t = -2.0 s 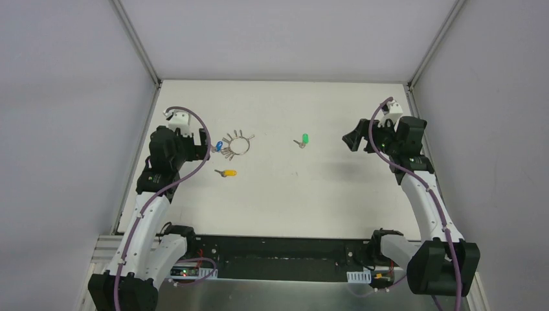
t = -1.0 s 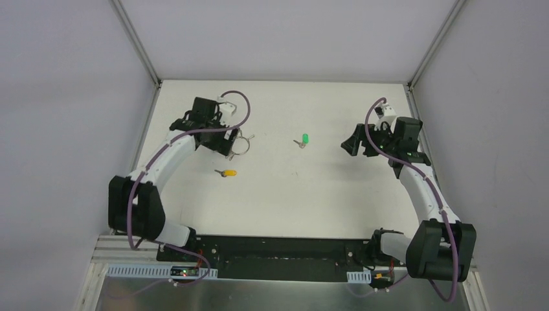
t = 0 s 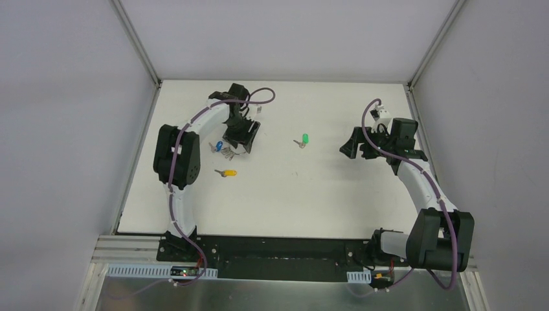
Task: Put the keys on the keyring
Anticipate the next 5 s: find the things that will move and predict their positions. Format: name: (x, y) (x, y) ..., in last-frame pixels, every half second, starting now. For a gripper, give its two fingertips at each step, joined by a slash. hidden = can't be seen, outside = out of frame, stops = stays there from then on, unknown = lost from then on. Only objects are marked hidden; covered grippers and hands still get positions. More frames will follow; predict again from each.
metal keyring with clips and blue tag: (235, 145) (235, 145) (235, 145) (237, 148) (243, 159) (255, 172) stops
robot's left gripper: (238, 146)/(250, 151) (245, 151)/(256, 156) (245, 149)/(258, 153) (247, 150)/(260, 153) (260, 170)/(270, 176) (264, 172)/(275, 182) (243, 166)/(252, 176) (240, 169)/(245, 176) (244, 180)/(248, 185) (244, 179)/(249, 184) (242, 174)/(246, 179)

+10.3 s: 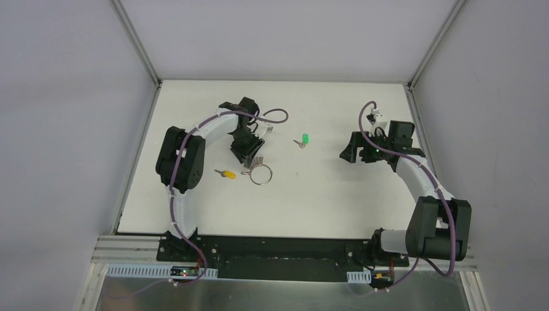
robot's left gripper: (243, 161)/(249, 166) (244, 165)/(249, 168) (247, 172)/(250, 174) (247, 172)/(248, 173) (245, 172)/(248, 174) (244, 173)/(248, 175) (243, 175)/(246, 177) (244, 176)/(245, 177) (243, 176)/(243, 176) (244, 175)/(244, 176) (254, 169)/(254, 170)
robot's right gripper: (341, 155)/(359, 153) (341, 155)/(359, 154) (341, 156)/(358, 154) (341, 156)/(358, 154) (340, 156)/(358, 155) (340, 156)/(358, 155) (340, 157)/(358, 155) (340, 157)/(358, 155) (340, 157)/(358, 156) (340, 157)/(357, 156) (321, 150)/(334, 146)

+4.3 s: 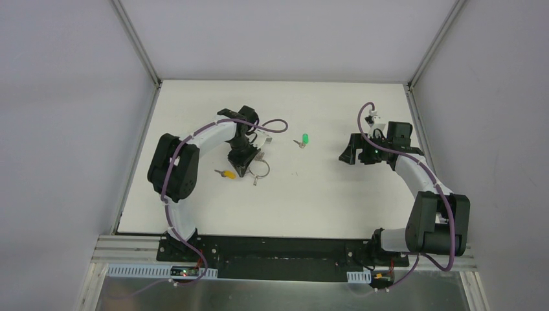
metal keyring with clips and blue tag: (257, 168) (264, 170) (270, 171) (278, 173) (280, 173) (278, 174) (278, 175) (279, 171) (281, 145) (282, 134) (283, 131)
robot's left gripper: (243, 175)/(243, 175) (250, 172)/(250, 172) (262, 166)/(262, 167) (271, 167)/(271, 167) (271, 165)/(272, 166) (270, 165)/(270, 165) (269, 166)/(270, 166) (269, 165)/(269, 166) (262, 131)/(271, 143) (269, 111)/(279, 116) (276, 115)/(281, 117)
robot's right gripper: (340, 157)/(358, 156) (333, 152)/(348, 151) (303, 150)/(309, 149) (285, 158)/(288, 158) (278, 160)/(278, 162) (275, 162)/(275, 164) (275, 163)/(275, 164) (275, 164)/(275, 164) (278, 138)/(278, 138) (279, 117)/(279, 117) (281, 116)/(281, 116)

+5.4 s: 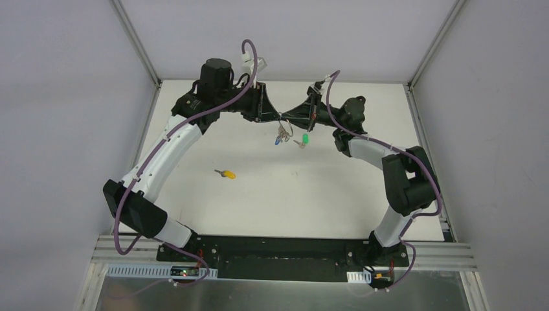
metal keyring with clips and blue tag: (284, 131) (284, 132) (284, 134) (278, 158) (280, 171) (285, 180) (285, 182) stops
robot's left gripper: (277, 114)/(281, 116) (278, 115)/(278, 116) (276, 119)/(277, 120) (270, 138)/(270, 139) (271, 152)/(271, 153) (277, 159)/(277, 159) (277, 161)/(278, 161) stops
robot's right gripper: (281, 116)/(281, 116) (281, 116)/(281, 116) (283, 118)/(282, 123) (284, 136)/(286, 136) (285, 163)/(285, 157) (284, 165)/(283, 160) (284, 165)/(283, 160) (280, 169)/(280, 165) (279, 169)/(278, 166) stops

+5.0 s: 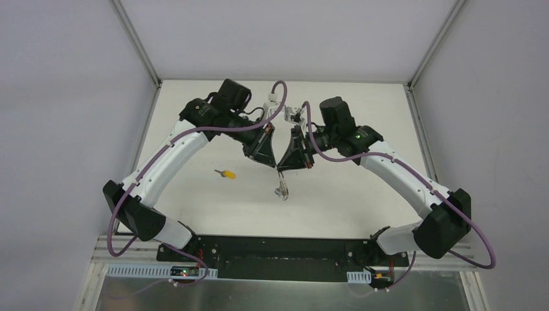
metal keyring with clips and blue tag: (281, 185) (281, 183) (288, 169) (291, 159) (291, 156) (292, 155) (293, 154) (294, 154) (290, 150) (283, 162) (266, 176)
robot's left gripper: (277, 163)/(278, 164) (277, 160)/(278, 161) (275, 138)/(279, 145) (285, 129)/(291, 132) (292, 125)/(295, 126) (292, 126)/(294, 127) (292, 126)/(293, 126) (293, 126)/(294, 126) (292, 131)/(292, 131) (283, 142)/(284, 142) (265, 156)/(265, 156)
robot's right gripper: (277, 169)/(277, 169) (277, 166)/(277, 166) (285, 149)/(285, 149) (290, 136)/(290, 136) (290, 133)/(290, 133) (292, 131)/(292, 131) (292, 131)/(292, 131) (293, 132)/(293, 132) (294, 134)/(293, 133) (299, 136)/(301, 134) (303, 141)/(310, 136)

